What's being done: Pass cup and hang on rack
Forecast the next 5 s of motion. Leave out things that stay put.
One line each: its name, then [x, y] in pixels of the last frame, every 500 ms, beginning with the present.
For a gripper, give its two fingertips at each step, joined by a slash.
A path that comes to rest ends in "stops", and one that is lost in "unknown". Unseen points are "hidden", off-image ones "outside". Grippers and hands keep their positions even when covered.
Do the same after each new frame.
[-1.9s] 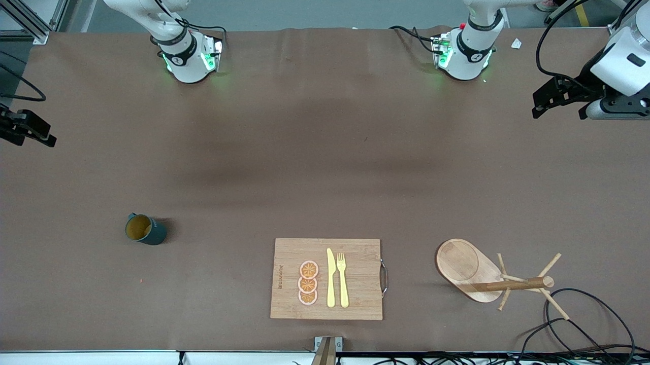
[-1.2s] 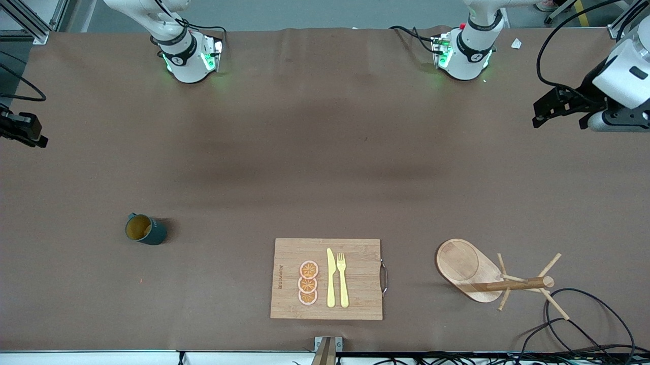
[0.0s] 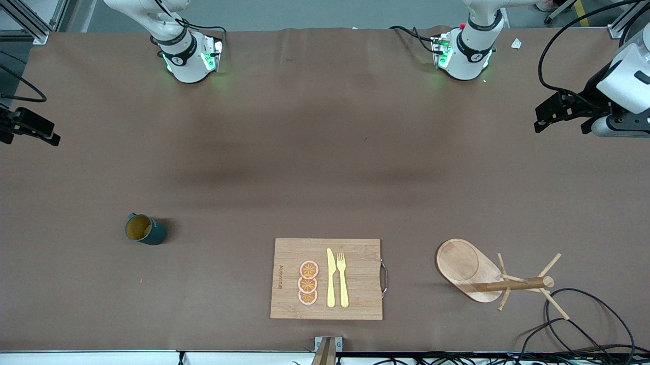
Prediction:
dark teal mug: [145, 229] [145, 229] [145, 229] [145, 229] [149, 233] [188, 227] [251, 214] [303, 202] [320, 196] [337, 191] [344, 189]
robot's left gripper: [537, 129]/[580, 131] [537, 130]/[580, 132] [534, 134]/[577, 135] [533, 140]/[575, 141] [531, 142]/[573, 143] [531, 144]/[572, 145] [531, 144]/[573, 146] [533, 145]/[575, 146] [534, 146]/[576, 147] [533, 146]/[574, 147] [514, 151]/[555, 154]
robot's right gripper: [13, 140]/[57, 142] [55, 186]/[93, 187] [112, 232]/[142, 233] [134, 233]/[159, 234] [152, 233]/[157, 233] [174, 230]/[175, 230] [255, 209]/[256, 209] [334, 189]/[335, 189] [347, 182]/[356, 182] [311, 204]/[340, 206] [214, 247]/[242, 253]

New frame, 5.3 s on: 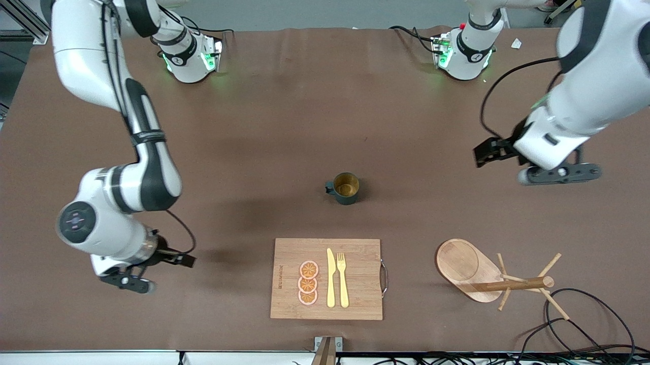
robot's left gripper: [477, 164]/[515, 162] [413, 197]/[446, 184] [365, 204]/[391, 185] [336, 202]/[356, 180] [322, 192]/[337, 169] [321, 193]/[334, 170] [318, 191]/[331, 169] [319, 191]/[331, 169] [322, 191]/[331, 171] [326, 189]/[334, 169] [332, 186]/[338, 167]
robot's right gripper: [161, 255]/[190, 263] [100, 243]/[129, 250] [44, 204]/[81, 206] [1, 155]/[44, 157] [17, 157]/[59, 158] [22, 157]/[63, 159] [21, 155]/[63, 156] [24, 154]/[65, 155] [26, 154]/[66, 155] stops

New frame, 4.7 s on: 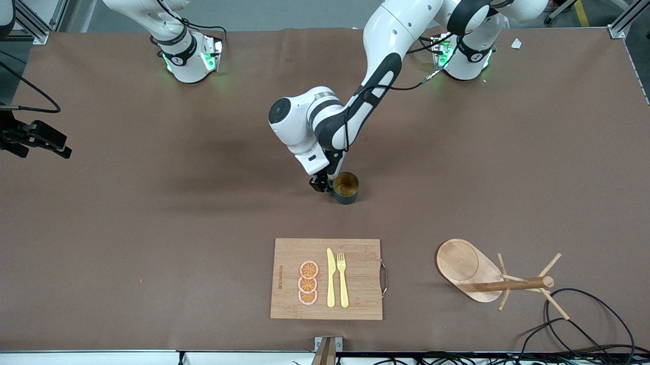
dark teal mug: [344, 189] [347, 187] [347, 186] [347, 186] [347, 185] [348, 186] [349, 189] [350, 193] [390, 210] [432, 227] [450, 238]
robot's left gripper: [329, 188]/[336, 168] [333, 184]/[339, 167] [329, 181]/[335, 167] [327, 180]/[333, 168] [329, 181]/[334, 169] [332, 180]/[335, 172] [331, 180]/[333, 175] [328, 185]/[331, 179] [365, 192]/[367, 185] [416, 213]/[417, 205] [435, 220]/[436, 212]

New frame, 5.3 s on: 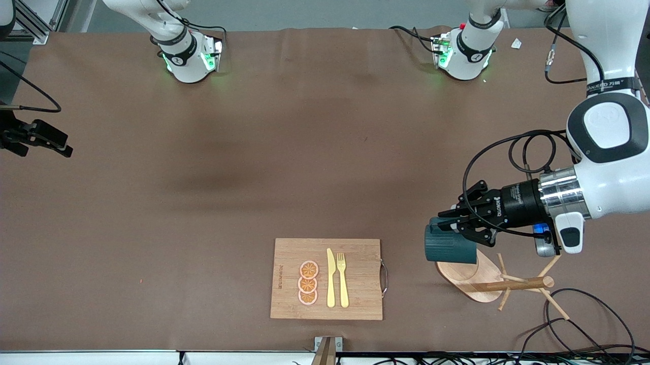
dark teal mug: [451, 242] [440, 244] [445, 242] [460, 252] [475, 262] [480, 269] [481, 271] [485, 272] [490, 272] [496, 273] [498, 274]
robot's left gripper: [439, 226]/[439, 218] [431, 227]/[431, 220] [444, 226]/[443, 218] [467, 243]/[466, 235] [477, 248]/[475, 240] [483, 253]/[480, 245] [483, 256]/[481, 248] [487, 257]/[485, 250] [488, 256]/[486, 249] [496, 257]/[493, 250] [497, 257]/[494, 250]

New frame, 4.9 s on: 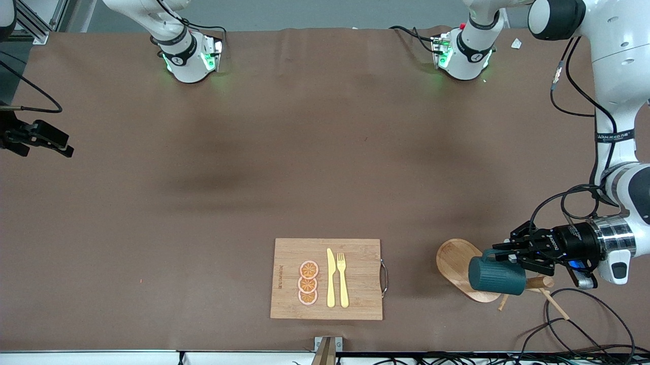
robot's left gripper: [497, 257]/[494, 250] [498, 256]/[495, 249] [503, 257]/[500, 250] [506, 258]/[503, 252] [506, 258]/[503, 252] [505, 257]/[503, 251] [509, 264]/[501, 244] [521, 267]/[509, 239] [512, 244]/[512, 221] [491, 215]/[512, 201] [505, 180]/[542, 172]

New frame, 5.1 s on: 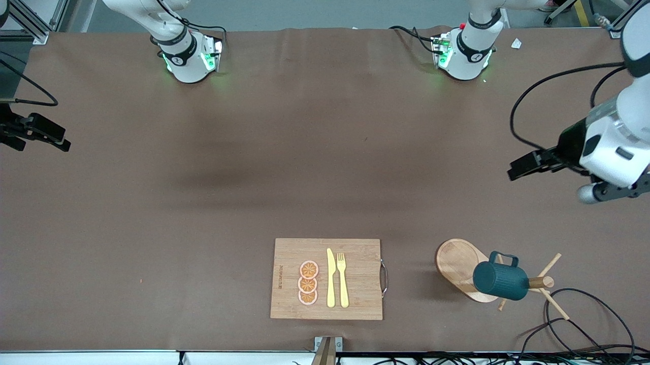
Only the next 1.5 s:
robot's left gripper: [511, 176]/[549, 169] [558, 143]/[604, 143] [548, 121]/[593, 122] [547, 114]/[592, 115]

